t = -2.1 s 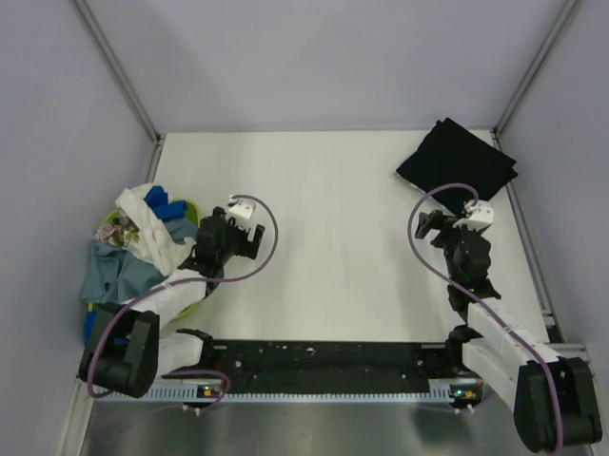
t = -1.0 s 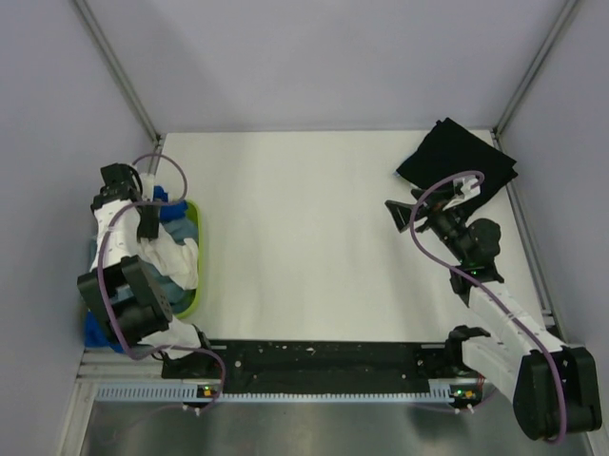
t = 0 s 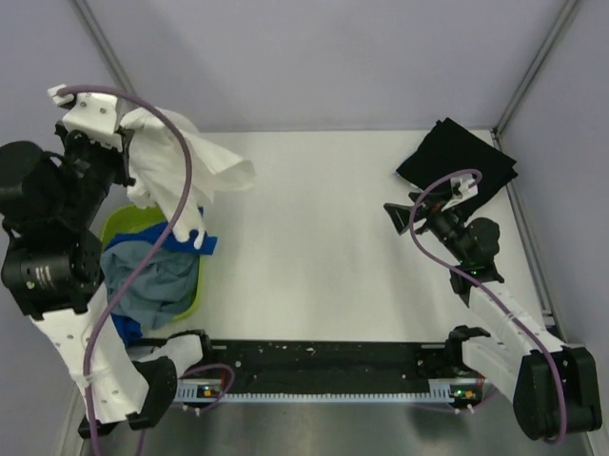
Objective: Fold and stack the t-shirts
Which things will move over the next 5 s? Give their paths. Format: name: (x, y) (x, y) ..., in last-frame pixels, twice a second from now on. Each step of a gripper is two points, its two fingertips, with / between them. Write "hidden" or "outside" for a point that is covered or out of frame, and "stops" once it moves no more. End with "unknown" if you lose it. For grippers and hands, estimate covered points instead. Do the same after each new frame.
white t-shirt with floral print: (179, 169) (263, 215) (309, 245) (309, 244) (314, 237) (332, 201) (340, 173) (322, 226) (335, 226) (317, 215) (317, 215)
robot's left gripper: (133, 125)/(133, 125) (287, 204)/(288, 205) (262, 212)/(277, 234) (251, 261)/(263, 283) (263, 240)/(279, 266) (295, 245)/(296, 246) (255, 143)/(255, 143) (248, 215)/(248, 216) (262, 180)/(275, 204) (235, 140)/(261, 163) (229, 214)/(253, 229)
robot's right gripper: (386, 202)/(410, 193) (392, 194)/(414, 190) (355, 236)/(371, 232) (331, 260)/(334, 259) (350, 199)/(351, 199) (380, 195)/(381, 194) (429, 126)/(430, 126) (442, 177)/(443, 176) (365, 130)/(379, 123) (359, 162)/(383, 150) (302, 286)/(308, 264)

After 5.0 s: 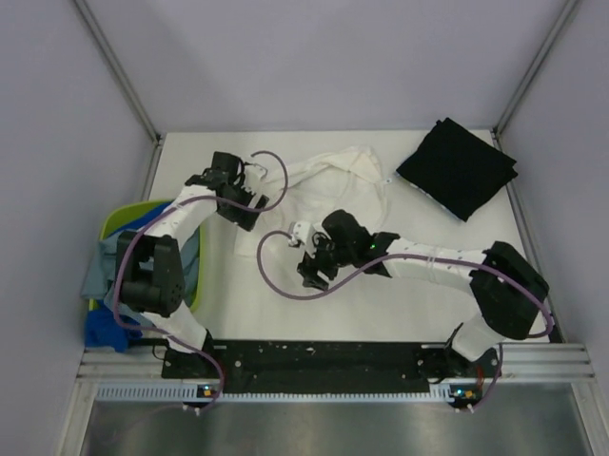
white t-shirt with floral print: (317, 215) (316, 211) (308, 203) (304, 201) (311, 203) (319, 208) (329, 216) (338, 223) (338, 226) (319, 217) (305, 114)
robot's left gripper: (229, 212)/(254, 227) (245, 236)/(245, 236) (214, 154)/(214, 154) (218, 178)/(232, 192) (218, 238)/(227, 253) (246, 277)/(247, 295) (238, 256)/(246, 272) (243, 269)/(248, 280) (229, 249)/(229, 249) (193, 184)/(193, 184) (155, 41)/(155, 41)
robot's right gripper: (303, 284)/(309, 261) (314, 279)/(314, 279) (363, 261)/(364, 260) (386, 247)/(387, 247) (394, 239)/(395, 239) (446, 258)/(446, 257) (462, 261)/(462, 260) (461, 261)/(461, 260) (463, 245)/(464, 244) (429, 179)/(430, 178) (460, 6)/(462, 5)

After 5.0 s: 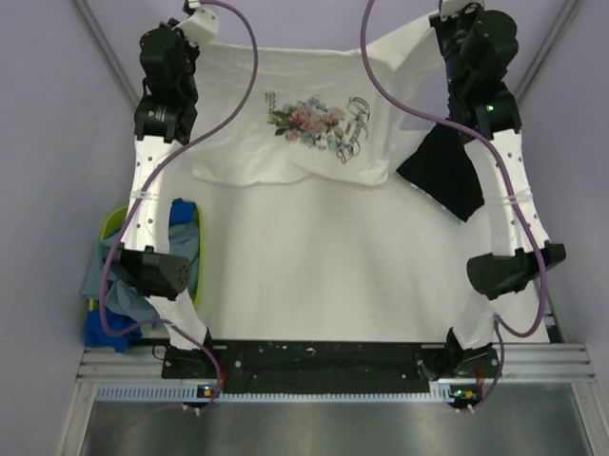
white t-shirt with floral print: (304, 114) (312, 156) (319, 197) (321, 223) (319, 222) (319, 219) stops
robot's left gripper: (155, 41)/(155, 41) (182, 110)/(182, 110) (215, 247)/(215, 247) (215, 266)/(215, 266) (207, 278)/(207, 278) (213, 268)/(213, 268) (213, 264)/(213, 264) (210, 244)/(222, 257) (228, 273)/(236, 286) (223, 294)/(229, 304) (222, 291)/(222, 291)
robot's right gripper: (459, 7)/(460, 7) (471, 139)/(472, 138) (445, 249)/(445, 248) (445, 252)/(445, 251) (422, 193)/(422, 192) (406, 174)/(406, 173) (401, 163)/(401, 162) (395, 159)/(405, 139) (418, 203)/(443, 203) (424, 226)/(441, 235) (435, 234)/(436, 234)

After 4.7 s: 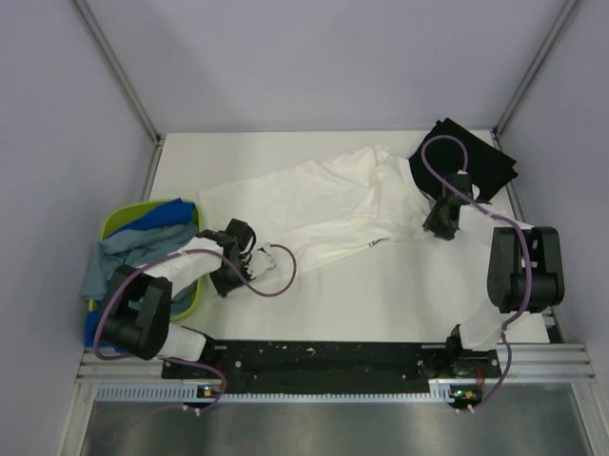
white t-shirt with floral print: (319, 218) (325, 219) (330, 235) (335, 252) (337, 260) stops
robot's left gripper: (224, 295)/(224, 295) (214, 284)/(214, 284) (201, 278)/(201, 278) (202, 300)/(202, 300) (214, 284)/(210, 307) (277, 238)/(279, 255) (279, 257)/(285, 272) (241, 265)/(251, 282) (218, 267)/(227, 278) (212, 272)/(221, 286) (214, 276)/(222, 290)
robot's right gripper: (429, 229)/(436, 234) (441, 242)/(442, 242) (448, 273)/(449, 273) (465, 293)/(466, 294) (471, 275)/(494, 293) (417, 242)/(419, 243) (429, 238)/(430, 238) (460, 224)/(461, 225) (422, 214)/(438, 220) (404, 272)/(420, 278) (401, 282)/(409, 285)

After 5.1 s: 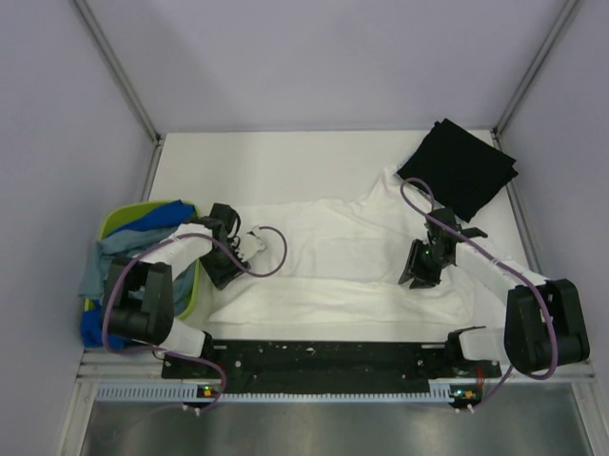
robot's left gripper: (214, 275)/(222, 288) (218, 280)/(225, 292) (217, 280)/(223, 291) (220, 277)/(220, 277) (216, 275)/(216, 275) (216, 279)/(216, 279) (222, 251)/(230, 263) (341, 245)/(342, 249) (376, 249)/(378, 251) (364, 238)/(368, 243) (316, 249)/(319, 257)
robot's right gripper: (400, 282)/(410, 286) (399, 284)/(409, 288) (403, 287)/(404, 287) (403, 270)/(404, 270) (390, 253)/(390, 254) (369, 241)/(369, 241) (372, 228)/(384, 227) (431, 271)/(432, 272) (444, 281)/(444, 281) (465, 276)/(466, 277) (439, 278)/(439, 279)

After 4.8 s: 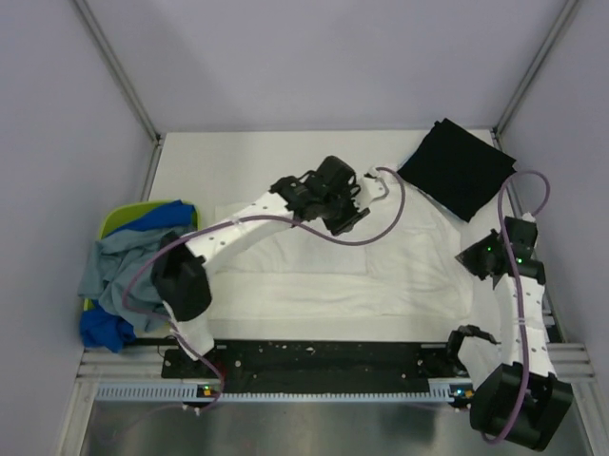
white t-shirt with floral print: (341, 256) (341, 256) (341, 256) (341, 256) (341, 258) (341, 262) (342, 267) stops
robot's left gripper: (346, 223)/(350, 231) (255, 292)/(258, 300) (238, 287)/(245, 308) (214, 309)/(217, 325) (222, 311)/(222, 311) (219, 317)/(219, 317) (211, 306)/(210, 331) (228, 198)/(238, 218) (217, 199)/(228, 216) (222, 210)/(229, 221) (226, 230)/(226, 230)
robot's right gripper: (459, 258)/(459, 258) (444, 295)/(445, 296) (466, 284)/(474, 303) (457, 325)/(460, 331) (465, 323)/(465, 324) (472, 320)/(472, 321) (476, 304)/(483, 322) (442, 165)/(459, 176) (371, 168)/(383, 170) (374, 181)/(386, 182) (377, 185)/(377, 185)

